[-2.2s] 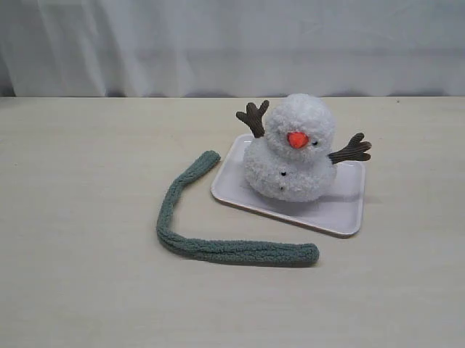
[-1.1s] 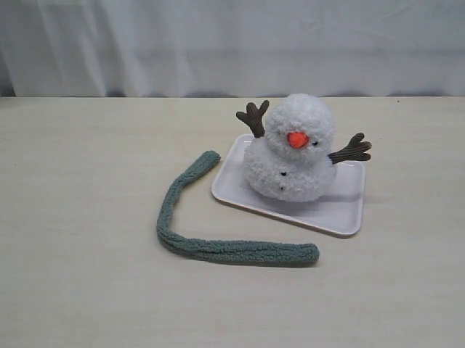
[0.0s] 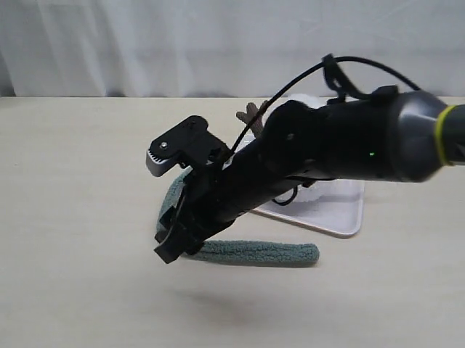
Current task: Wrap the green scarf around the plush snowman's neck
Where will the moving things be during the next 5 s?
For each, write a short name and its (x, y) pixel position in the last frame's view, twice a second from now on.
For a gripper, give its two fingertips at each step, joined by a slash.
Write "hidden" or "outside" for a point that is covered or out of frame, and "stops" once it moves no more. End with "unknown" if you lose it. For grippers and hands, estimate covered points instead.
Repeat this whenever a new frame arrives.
green scarf: (217, 227) (217, 227) (221, 228) (213, 204) (232, 158) (285, 132) (293, 132) (294, 125) (293, 133) stops
robot's right gripper: (161, 242)/(191, 211) (164, 251)/(188, 222) (181, 246)/(191, 231) (185, 203)/(187, 200) (232, 112)/(233, 108) (287, 87)/(288, 84) (311, 69)/(313, 66) (313, 75)/(320, 64) (296, 96)/(325, 71) (316, 79)/(343, 67) (322, 110)/(339, 108)

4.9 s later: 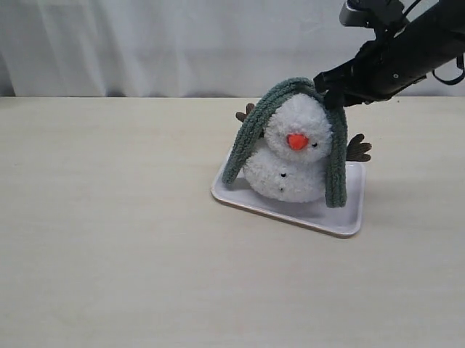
green scarf: (293, 135) (294, 136) (295, 141) (294, 141) (294, 141) (292, 141) (290, 142) (291, 145) (291, 152) (292, 160) (291, 160)
robot's right gripper: (324, 104)/(341, 102) (328, 101)/(344, 101) (323, 127)/(338, 126) (328, 95)/(343, 94) (346, 126)/(349, 125) (338, 151)/(341, 151) (326, 131)/(336, 129) (286, 52)/(290, 50) (267, 104)/(269, 103) (272, 121)/(274, 120) (267, 123)/(269, 122)

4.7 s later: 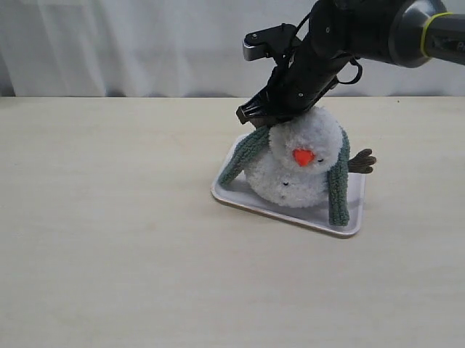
green scarf: (292, 162) (291, 158) (291, 158) (291, 157) (291, 157) (293, 163) (293, 172) (290, 169) stops
robot's right gripper: (269, 124)/(271, 123) (255, 116)/(267, 112) (256, 121)/(282, 115) (314, 182)/(342, 175) (322, 204)/(349, 200) (337, 211)/(340, 210) (336, 238)/(338, 237) (322, 225)/(350, 218) (256, 192)/(291, 185) (209, 192)/(245, 188) (200, 183)/(233, 183)

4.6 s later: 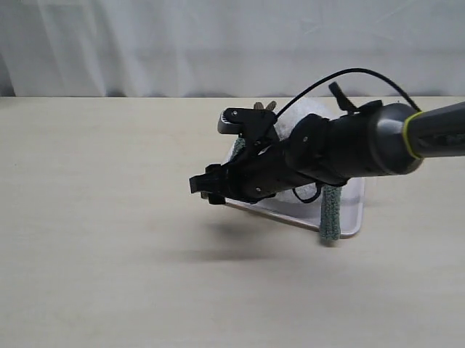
green scarf: (290, 167) (290, 165) (291, 163) (291, 161) (291, 161) (290, 160) (283, 168) (282, 177) stops
white plush snowman: (294, 152) (296, 150) (297, 147) (299, 145) (299, 144) (297, 143) (288, 152) (286, 160) (288, 163) stops
white rectangular tray: (291, 186) (292, 183) (293, 180) (294, 178) (294, 178) (293, 180) (284, 191) (282, 198) stops
robot's right gripper: (204, 192)/(239, 190) (201, 182)/(234, 182) (200, 216)/(219, 208) (260, 221)/(267, 210) (275, 220)/(282, 206) (283, 218)/(288, 209) (283, 235)/(283, 230) (284, 244)/(289, 221) (243, 227)/(254, 202) (207, 100)/(227, 93) (229, 124)/(252, 109)

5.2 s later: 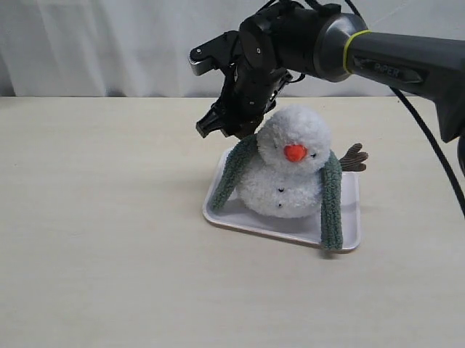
green scarf: (284, 179) (284, 180) (285, 181) (285, 182) (286, 182) (286, 182) (286, 182) (288, 183) (295, 184) (299, 186) (299, 186)
robot's right gripper: (223, 133)/(247, 118) (208, 144)/(231, 131) (201, 161)/(223, 148) (180, 154)/(203, 143) (217, 193)/(212, 162) (233, 215)/(214, 184) (236, 214)/(219, 189) (224, 203)/(223, 200) (260, 234)/(259, 232) (286, 228)/(284, 225) (285, 234)/(284, 231)

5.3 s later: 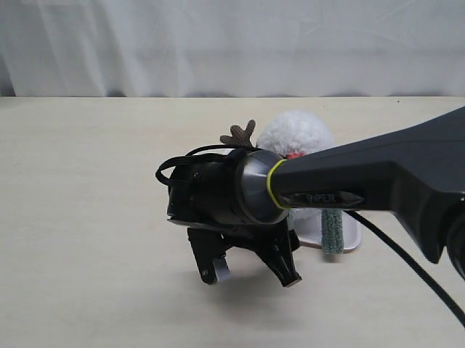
robot's right gripper: (291, 247)/(278, 220) (274, 264)/(257, 226) (255, 240)/(251, 217) (220, 234)/(220, 209) (228, 139)/(230, 137) (250, 110)/(253, 109) (262, 143)/(265, 142) (250, 146)/(252, 145) (268, 170)/(271, 169) (249, 148)/(252, 147) (253, 160)/(255, 159)

